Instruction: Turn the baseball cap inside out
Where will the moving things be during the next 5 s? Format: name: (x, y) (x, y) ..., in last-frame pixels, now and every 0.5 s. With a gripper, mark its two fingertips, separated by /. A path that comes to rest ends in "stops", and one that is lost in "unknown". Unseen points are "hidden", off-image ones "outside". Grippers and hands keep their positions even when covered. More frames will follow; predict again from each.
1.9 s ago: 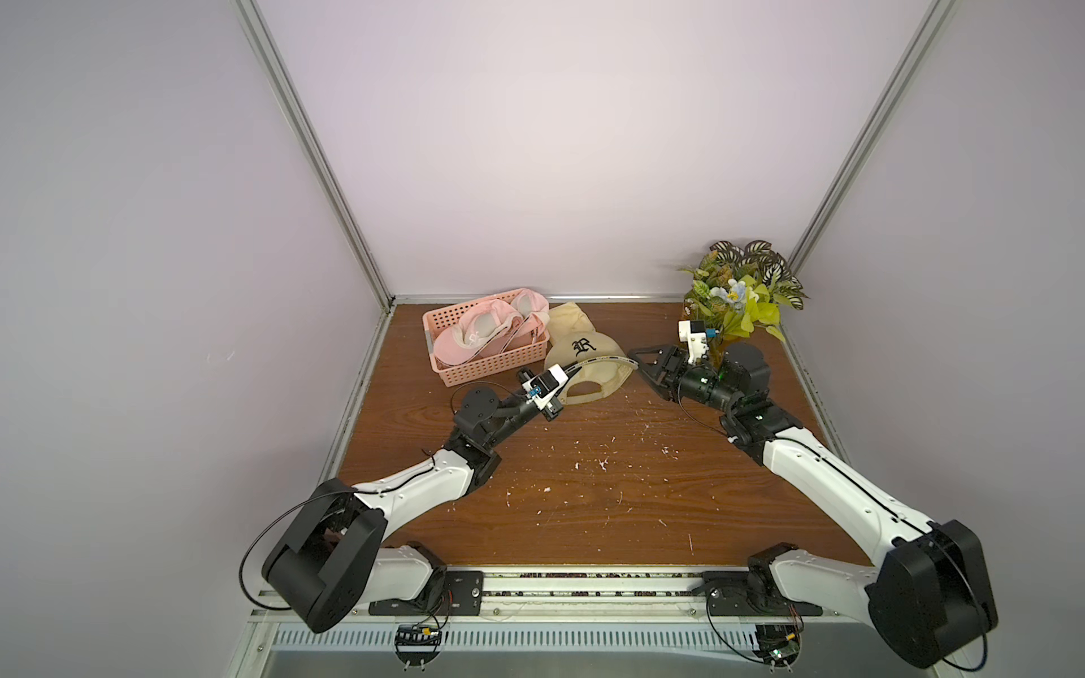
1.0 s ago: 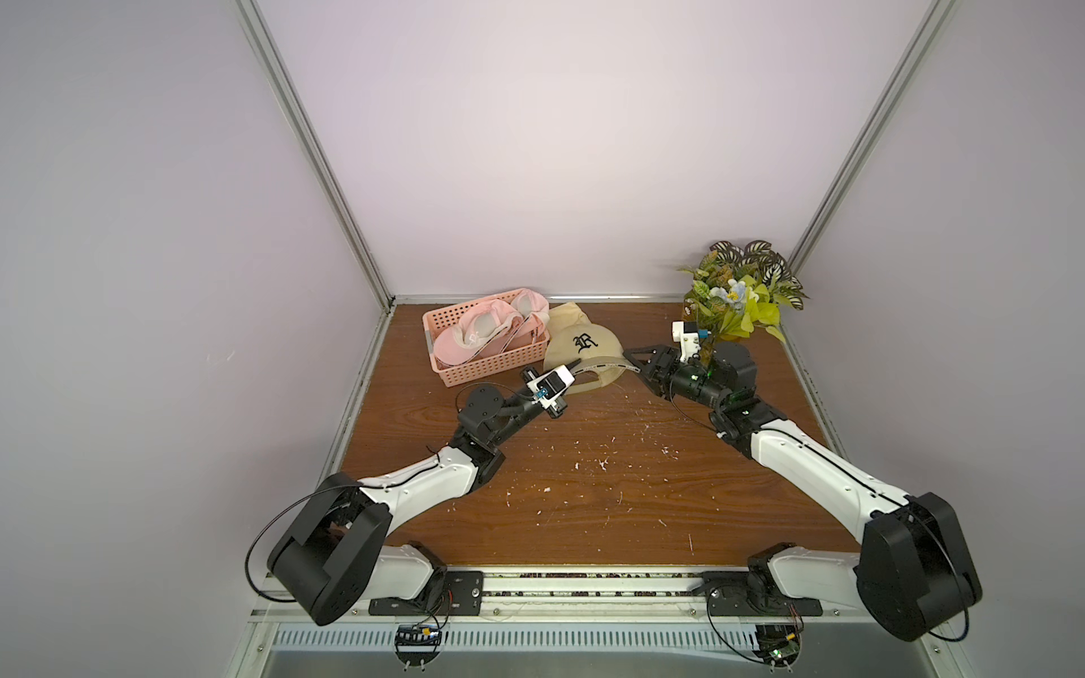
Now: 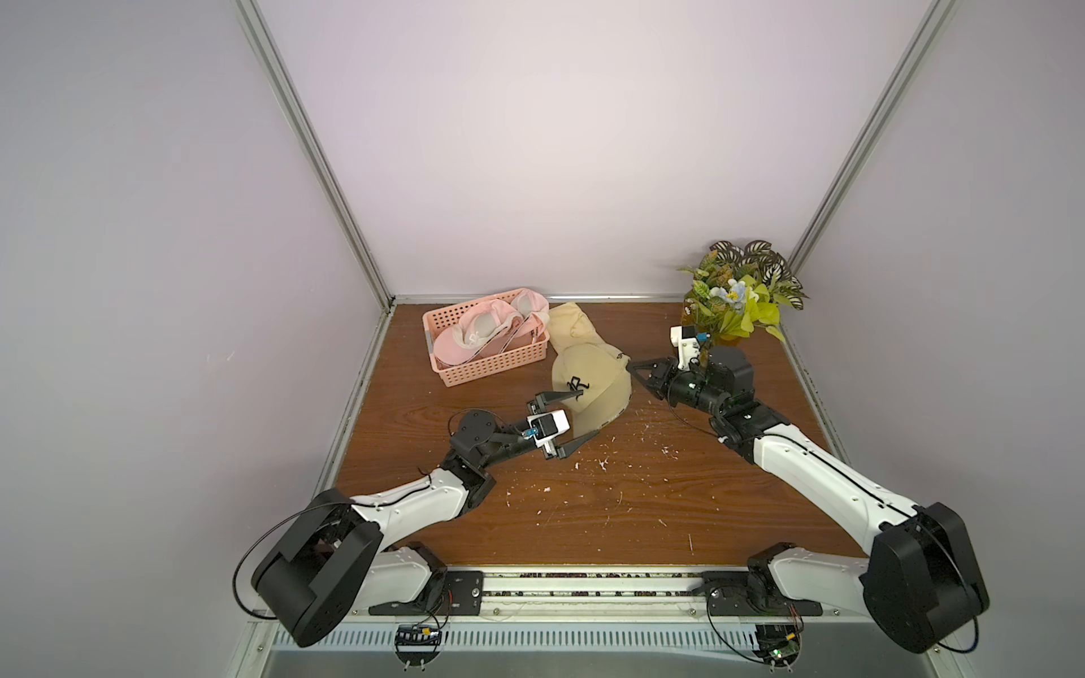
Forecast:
tan baseball cap: (592, 385) (561, 397) (530, 410) (536, 435) (526, 443) (502, 445) stops
pink baseball cap: (476, 332) (476, 332) (476, 332) (476, 332) (476, 332) (476, 332) (476, 332) (476, 332) (479, 331) (500, 320) (565, 293)
robot's left gripper: (583, 393)/(597, 431) (554, 392)/(576, 425) (483, 375)/(516, 382) (485, 382)/(517, 385) (492, 385)/(524, 388) (483, 385)/(516, 386) (472, 337)/(504, 339) (468, 346)/(495, 350) (479, 342)/(484, 343) (474, 318)/(477, 319) (536, 311)/(538, 312)
robot's right gripper: (627, 366)/(627, 366) (618, 371)/(618, 371) (547, 384)/(547, 383) (572, 424)/(572, 424) (563, 430)/(564, 430) (529, 438)/(549, 432) (583, 407)/(609, 402) (614, 409)/(641, 404) (615, 411)/(642, 406) (616, 409)/(643, 403) (616, 373)/(646, 360)

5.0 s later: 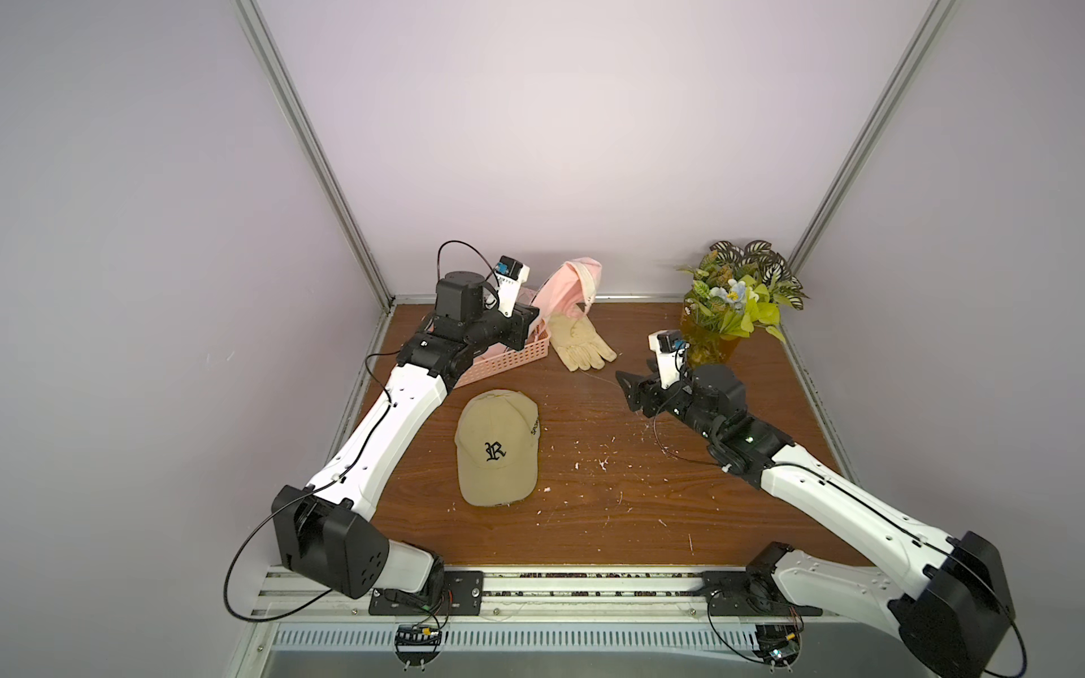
pink baseball cap: (565, 293) (622, 359) (622, 376) (612, 386) (612, 382) (614, 383) (616, 397) (620, 420) (620, 424) stops
robot's left gripper: (536, 311)/(538, 312) (594, 367)/(595, 369) (601, 384)/(602, 385) (592, 391)/(603, 401) (582, 393)/(592, 405) (592, 403)/(593, 404) (583, 411)/(585, 412) (590, 430)/(591, 431) stops
robot's right gripper: (616, 373)/(646, 360) (632, 362)/(666, 346) (631, 369)/(640, 363) (628, 374)/(629, 373) (633, 371)/(634, 370) (636, 367)/(637, 366) (654, 380)/(662, 379) (663, 391)/(695, 390) (668, 387)/(706, 383) (640, 399)/(668, 387) (618, 426)/(628, 421)

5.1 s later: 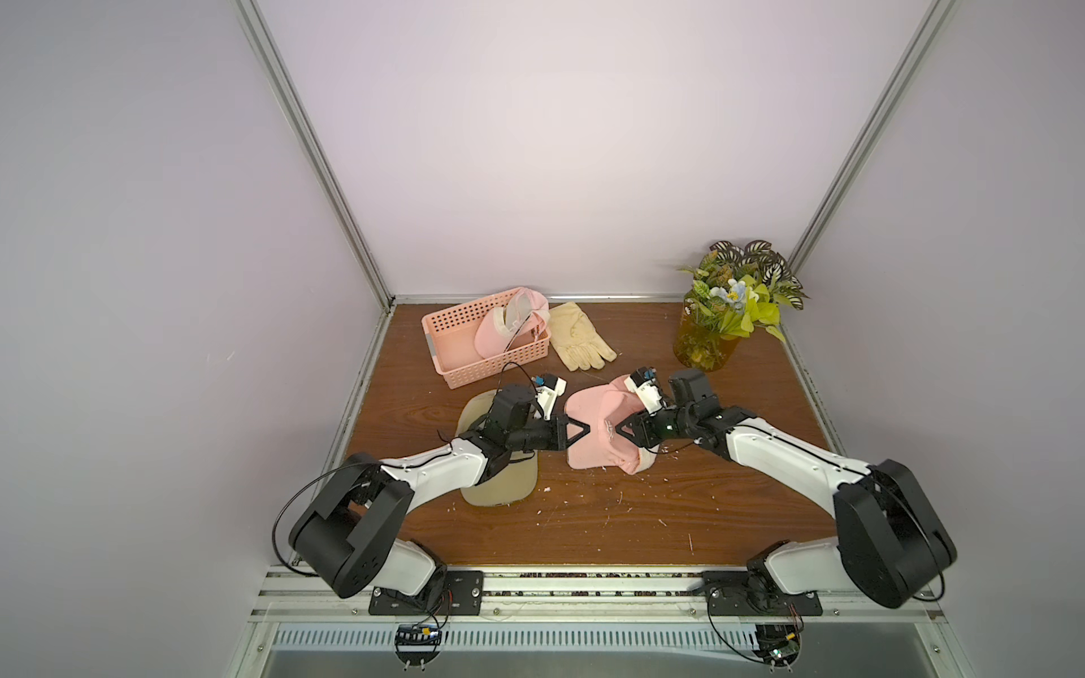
pink baseball cap: (612, 425) (614, 425) (615, 425) (612, 423) (611, 412) (616, 405) (614, 373) (617, 354) (620, 363) (626, 364) (620, 372)
robot's left gripper: (586, 430)/(588, 430) (586, 429)/(587, 429) (586, 428)/(587, 428) (583, 424)/(585, 424) (579, 417)/(580, 417) (585, 416)/(587, 416) (588, 371)/(590, 370) (601, 365)/(602, 364) (613, 370)/(614, 368) (598, 360)/(616, 346) (574, 357)/(603, 373)
robot's right gripper: (616, 427)/(625, 422) (626, 421)/(646, 418) (625, 422)/(638, 420) (617, 415)/(621, 414) (647, 407)/(650, 406) (662, 401)/(666, 401) (646, 407)/(667, 387) (614, 421)/(635, 392) (619, 393)/(633, 379) (644, 370)/(646, 369) (647, 359)/(648, 358)

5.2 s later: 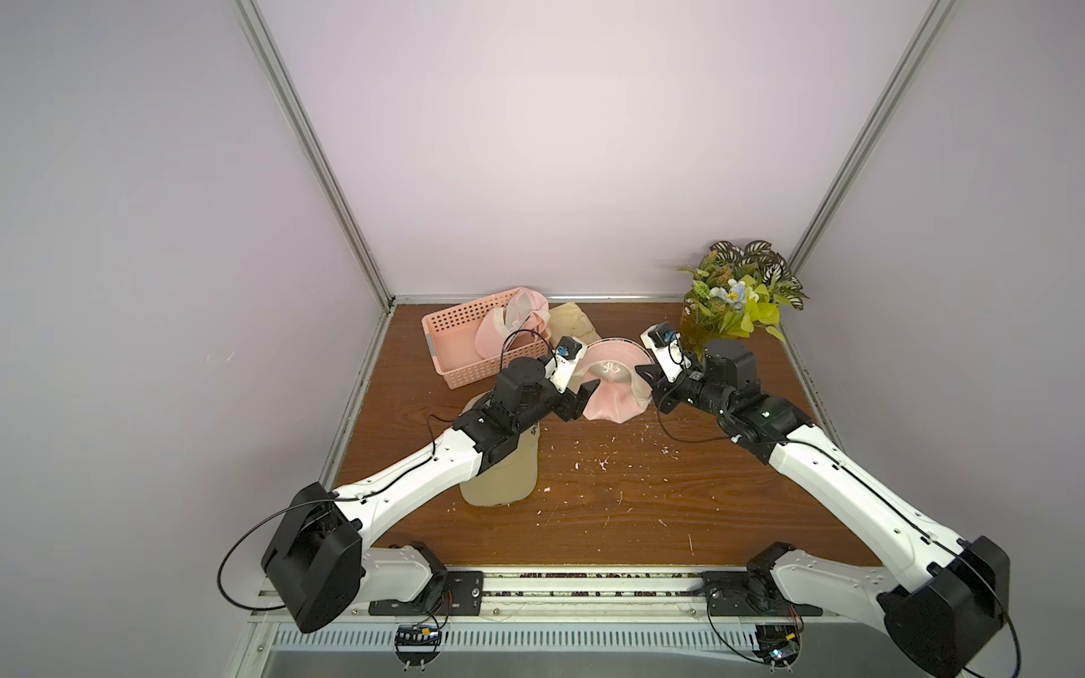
pink baseball cap: (612, 378) (605, 402) (595, 392) (593, 390) (585, 386) (580, 383) (589, 374) (598, 365) stops
robot's left gripper: (570, 360)/(597, 381) (587, 380)/(588, 382) (575, 375)/(576, 377) (573, 375)/(574, 377) (566, 366)/(567, 368) (566, 363)/(568, 364) (567, 354)/(568, 355) (575, 358)/(577, 359) (571, 351)/(573, 352) (564, 343)/(566, 344) (561, 342)/(564, 342)
robot's right gripper: (636, 367)/(638, 365) (630, 383)/(631, 382) (619, 407)/(631, 388) (617, 410)/(627, 389) (609, 427)/(613, 408) (607, 436)/(609, 419) (611, 421)/(611, 420) (653, 366)/(654, 366) (654, 367)/(656, 367) (654, 380)/(669, 378) (644, 395)/(648, 394)

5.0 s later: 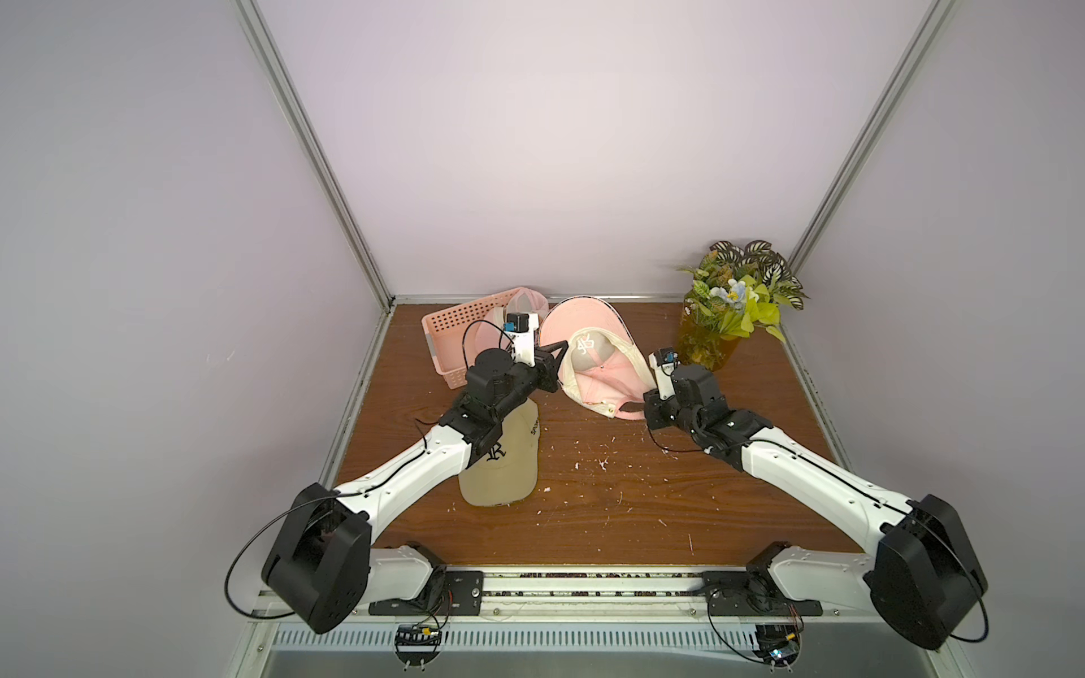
pink baseball cap: (595, 358) (593, 356) (598, 353) (604, 356) (608, 355) (615, 360) (624, 376) (632, 388) stops
robot's left gripper: (561, 342)/(564, 342) (568, 350)/(569, 351) (569, 348)/(571, 348) (573, 356)/(575, 355) (579, 357)/(581, 356) (588, 355)/(590, 356) (590, 352)/(592, 353) (606, 368)/(608, 369) stops
robot's right gripper: (644, 395)/(648, 394) (642, 400)/(662, 396) (622, 427)/(641, 405) (606, 425)/(623, 401) (604, 416)/(613, 403) (586, 428)/(587, 427) (598, 427)/(612, 404) (613, 385)/(622, 378) (617, 373)/(636, 363) (606, 409)/(625, 391) (613, 423)/(630, 404)

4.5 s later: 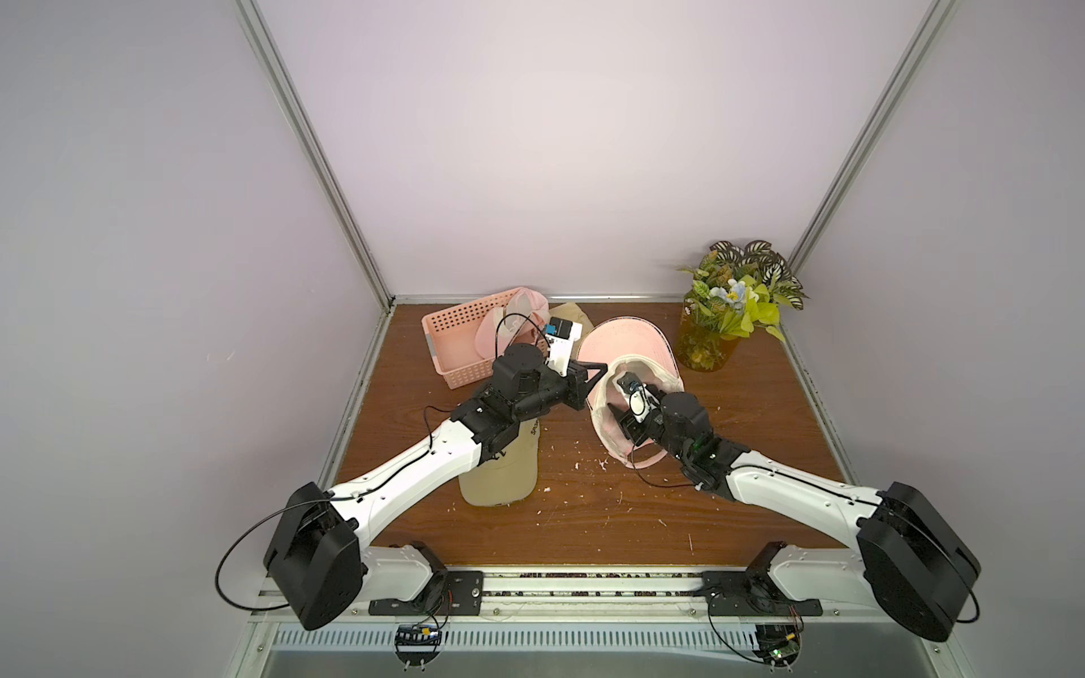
pink baseball cap: (631, 388) (631, 389) (630, 388) (629, 383) (631, 383) (631, 386) (632, 391) (620, 374) (610, 360) stops
robot's left gripper: (604, 368)/(606, 368) (603, 368)/(605, 369) (606, 370)/(607, 371) (600, 370)/(602, 370) (600, 367)/(601, 367) (604, 368)/(606, 368) (604, 370)/(606, 370) (589, 363)/(591, 364) (580, 344)/(582, 345) (574, 351)/(576, 352) (578, 356)/(580, 358)
robot's right gripper: (608, 405)/(627, 387) (612, 424)/(629, 406) (615, 390)/(635, 376) (639, 387)/(661, 381) (627, 407)/(648, 397) (606, 408)/(624, 394) (611, 423)/(629, 410) (618, 398)/(643, 383) (630, 367)/(647, 363) (647, 352)/(652, 361) (651, 349)/(654, 363)

